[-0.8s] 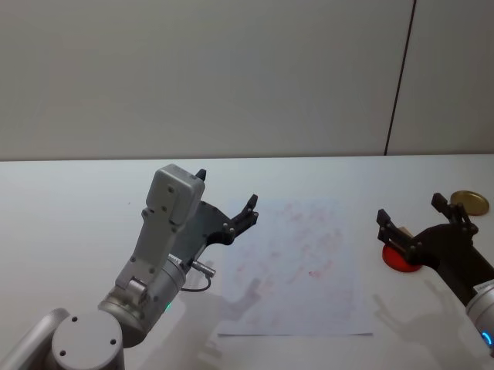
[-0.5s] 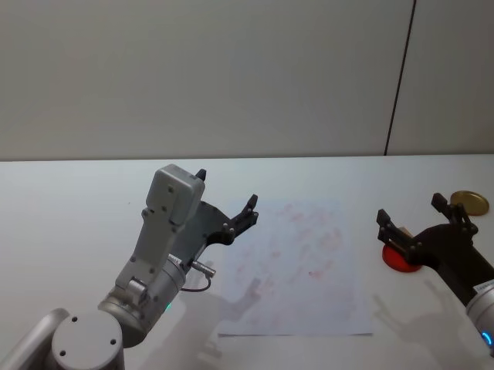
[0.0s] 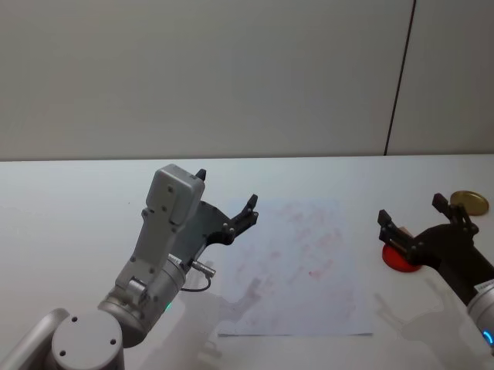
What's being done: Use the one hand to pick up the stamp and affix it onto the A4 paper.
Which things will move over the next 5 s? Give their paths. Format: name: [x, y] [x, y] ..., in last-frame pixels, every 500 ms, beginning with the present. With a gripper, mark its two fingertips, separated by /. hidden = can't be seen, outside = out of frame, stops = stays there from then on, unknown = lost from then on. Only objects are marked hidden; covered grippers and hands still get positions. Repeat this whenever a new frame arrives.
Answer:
wooden block stamp: [406, 243] [406, 243] [406, 243] [406, 243] [406, 243] [406, 243] [405, 243] [404, 241] [392, 225] [356, 220] [323, 237]
robot's right gripper: [380, 217]/[431, 201] [391, 225]/[440, 209] [397, 229]/[443, 216] [392, 235]/[436, 224] [389, 240]/[432, 229] [383, 245]/[426, 234] [386, 246]/[416, 238] [397, 244]/[407, 241] [391, 226]/[401, 223] [351, 221]/[361, 216] [316, 244]/[324, 238]

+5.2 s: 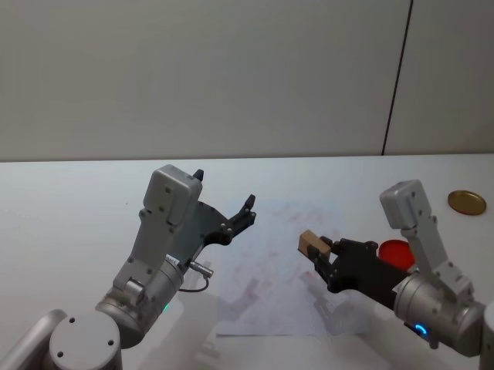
wooden block stamp: [314, 246] [315, 264] [317, 280] [318, 288] [320, 289] [327, 279] [351, 245] [378, 229] [386, 232] [395, 236] [403, 240]
robot's right gripper: [312, 252]/[320, 245] [311, 270]/[319, 264] [312, 286]/[320, 279] [314, 296]/[322, 289] [314, 298]/[322, 291] [320, 284]/[328, 278] [347, 247]/[356, 242] [377, 231]/[387, 226] [394, 229]/[404, 225] [395, 239]/[405, 235] [398, 243]/[408, 240]

